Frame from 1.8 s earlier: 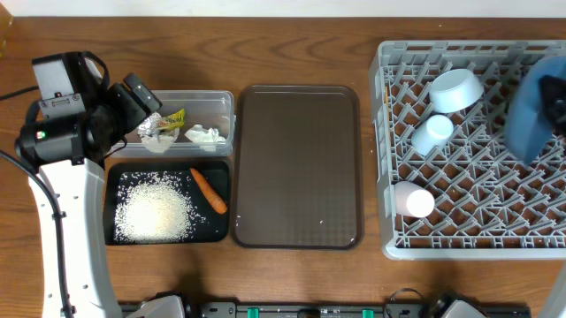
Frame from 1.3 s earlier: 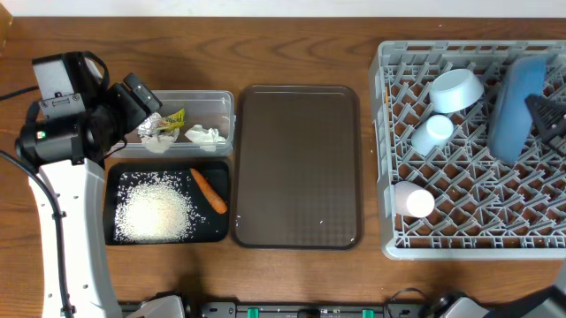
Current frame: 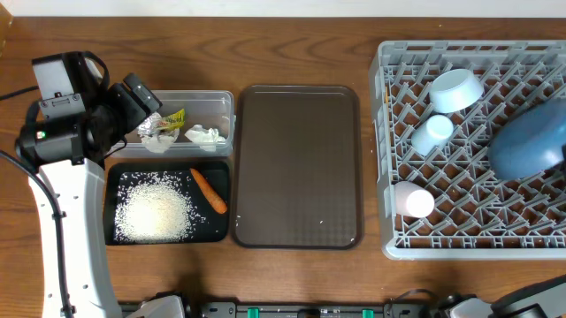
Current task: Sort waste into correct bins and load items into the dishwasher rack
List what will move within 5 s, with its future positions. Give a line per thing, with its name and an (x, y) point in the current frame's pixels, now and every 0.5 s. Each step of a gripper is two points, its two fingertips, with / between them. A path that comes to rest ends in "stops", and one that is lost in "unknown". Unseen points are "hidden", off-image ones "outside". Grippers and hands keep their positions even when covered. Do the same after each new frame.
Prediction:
blue plate: (533, 139) (539, 161) (533, 177) (533, 177) (533, 177) (533, 177) (533, 177) (533, 177) hidden (533, 177) (533, 177)
right gripper: (563, 147)/(560, 143) outside outside (492, 175)/(495, 146) (437, 166)/(440, 135) (420, 154)/(424, 122) (420, 154)/(424, 122) (420, 154)/(424, 122) (429, 160)/(433, 126) (454, 174)/(499, 158) (467, 209)/(538, 206)

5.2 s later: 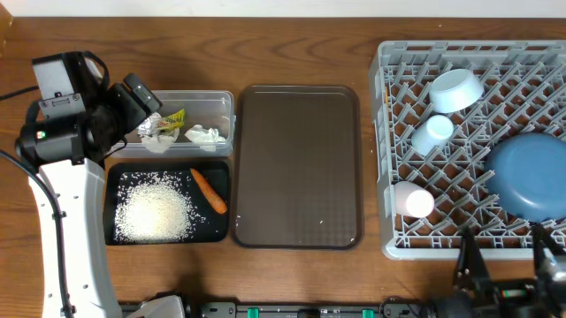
left gripper: (131, 85)/(154, 111) (131, 85)/(154, 111) (131, 85)/(154, 111) (131, 85)/(154, 111) (131, 85)/(154, 111) (131, 85)/(154, 111) (133, 85)/(156, 112) (125, 117)/(162, 131) (116, 184)/(172, 181) (135, 217)/(184, 218) (160, 213)/(202, 212)
right gripper: (467, 228)/(537, 224) (445, 189)/(504, 186) (427, 173)/(479, 171) (412, 176)/(463, 175) (404, 183)/(457, 178) stops

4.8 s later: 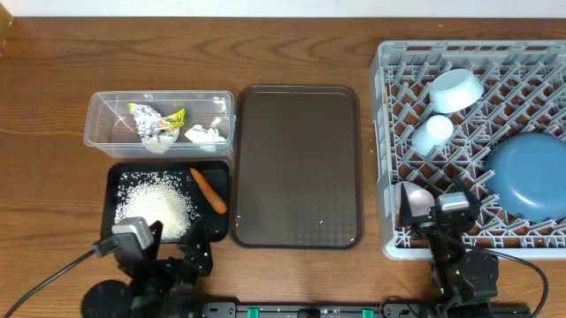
left gripper: (157, 222)/(200, 220) (164, 200)/(206, 200) (170, 178)/(212, 180) (175, 172)/(215, 174) (171, 174)/(213, 177) (160, 173)/(210, 180) stops

